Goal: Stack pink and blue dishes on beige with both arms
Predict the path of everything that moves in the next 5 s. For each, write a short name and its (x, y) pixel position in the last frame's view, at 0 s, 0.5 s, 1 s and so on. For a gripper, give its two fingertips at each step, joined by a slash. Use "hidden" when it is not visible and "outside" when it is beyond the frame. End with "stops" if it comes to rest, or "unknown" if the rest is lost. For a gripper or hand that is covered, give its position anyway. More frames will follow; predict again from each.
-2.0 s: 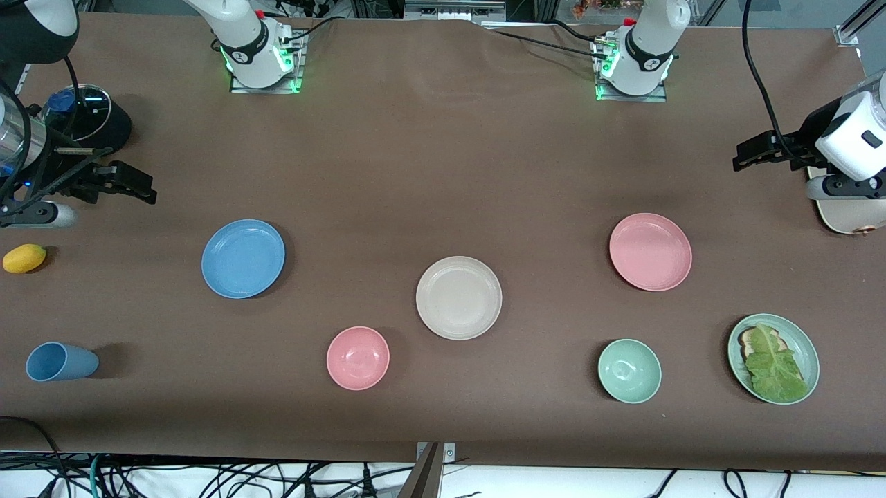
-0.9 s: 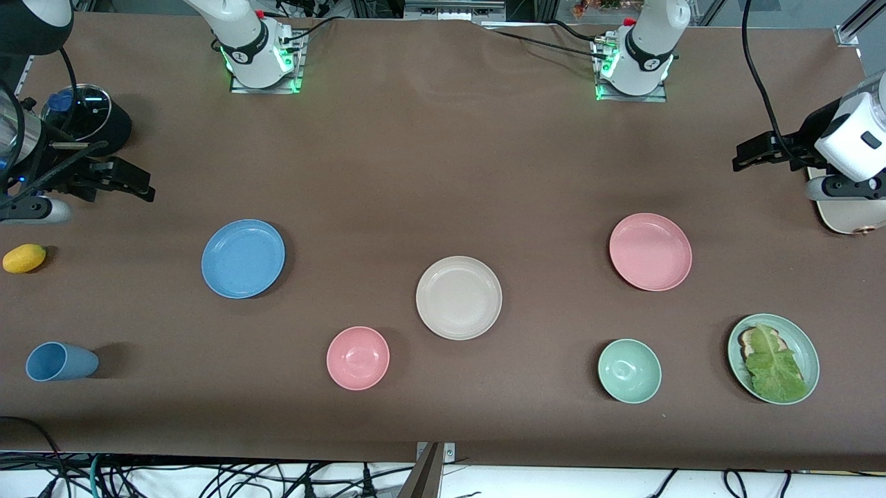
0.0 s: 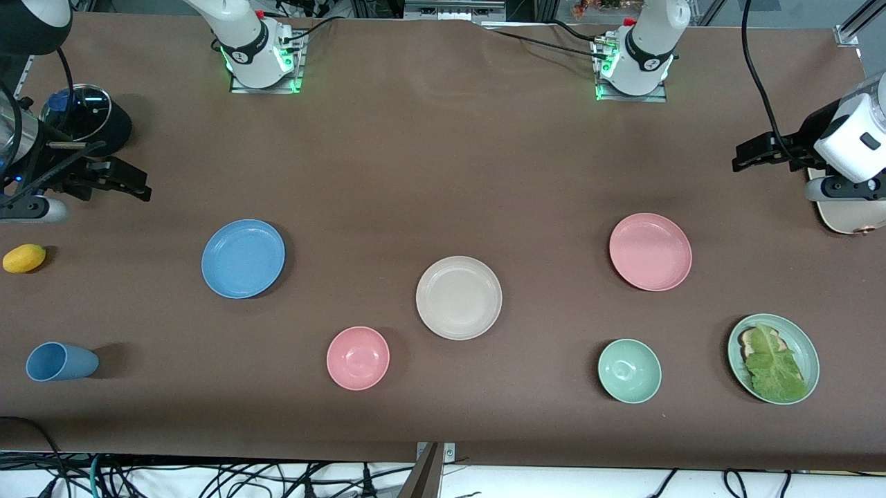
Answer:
pink plate: (651, 252) (651, 252) (651, 252) (651, 252) (651, 252) (651, 252) (651, 252) (651, 252) (651, 243) (644, 240) (601, 252)
robot's left gripper: (735, 166)/(788, 166) (734, 168)/(786, 168) (698, 213)/(744, 213) (692, 243)/(732, 246) (698, 253)/(732, 261) (692, 259)/(723, 270) (675, 255)/(703, 263) (666, 249)/(691, 256) (680, 244)/(683, 245) (687, 245)/(688, 245) (642, 255)/(644, 256)
robot's right gripper: (92, 196)/(146, 196) (92, 195)/(146, 196) (92, 194)/(146, 194) (91, 193)/(146, 194) (91, 193)/(146, 194) (91, 193)/(146, 194) (89, 193)/(144, 194) (79, 193)/(136, 195) (68, 195)/(124, 199) (83, 224)/(136, 228) (120, 264)/(168, 266)

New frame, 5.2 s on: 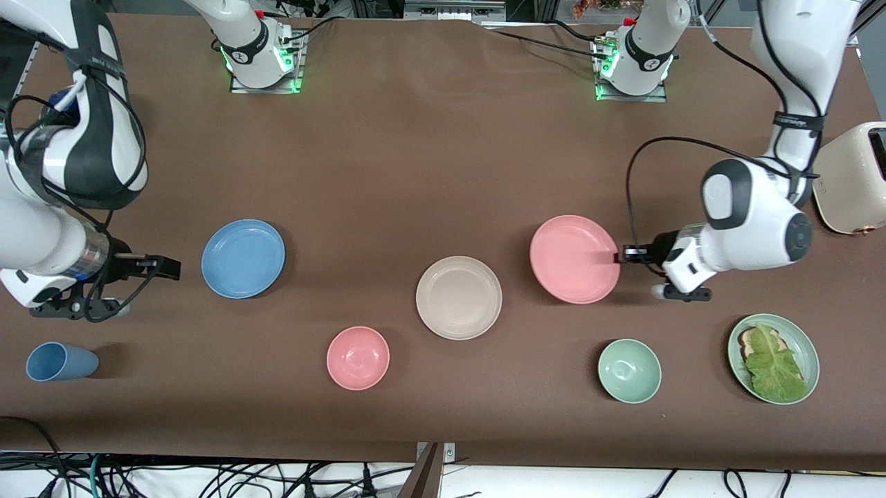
pink plate: (574, 259) (508, 269) (462, 279) (459, 289) stops
blue plate: (244, 259) (244, 259) (244, 259) (244, 259) (244, 259) (244, 259) (244, 259) (244, 258) (244, 259) (243, 266) (269, 271)
robot's left gripper: (617, 258)/(618, 258) (539, 264)/(541, 264) (498, 264)/(499, 264) (493, 273)/(494, 273) (487, 277)/(500, 273) (484, 280)/(512, 272) (536, 264)/(574, 258) (604, 257)/(646, 259) (654, 256)/(697, 262) (691, 233)/(739, 241) (718, 216)/(771, 224)
robot's right gripper: (128, 274)/(175, 274) (152, 278)/(195, 277) (175, 267)/(214, 266) (181, 257)/(218, 257) (177, 255)/(214, 255) (186, 255)/(216, 255) (195, 256)/(213, 256) (202, 256)/(209, 257) (204, 258)/(206, 258) (191, 267)/(193, 267) (218, 275)/(220, 275)

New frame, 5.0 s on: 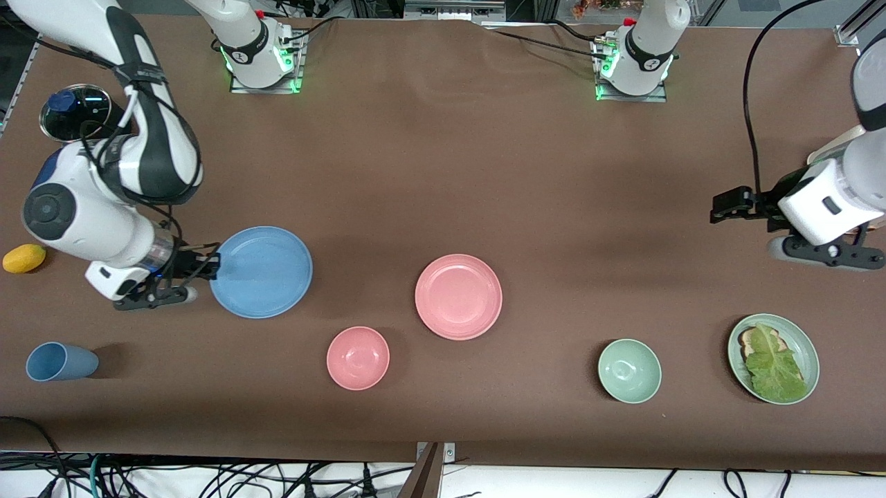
blue plate: (262, 271) (348, 266) (406, 279) (452, 293) stops
robot's left gripper: (714, 217)/(766, 225) (747, 179)/(805, 187) (747, 168)/(805, 174) (747, 161)/(804, 162) (744, 160)/(801, 163) (735, 170)/(789, 173) stops
robot's right gripper: (212, 275)/(214, 275) (297, 265)/(299, 264) (383, 277)/(385, 277) (416, 283)/(418, 283) (419, 282)/(420, 283) (414, 285)/(418, 285) (390, 285)/(412, 290) (312, 287)/(354, 295) (218, 256)/(265, 261) (154, 190)/(207, 190) (129, 165)/(183, 164)

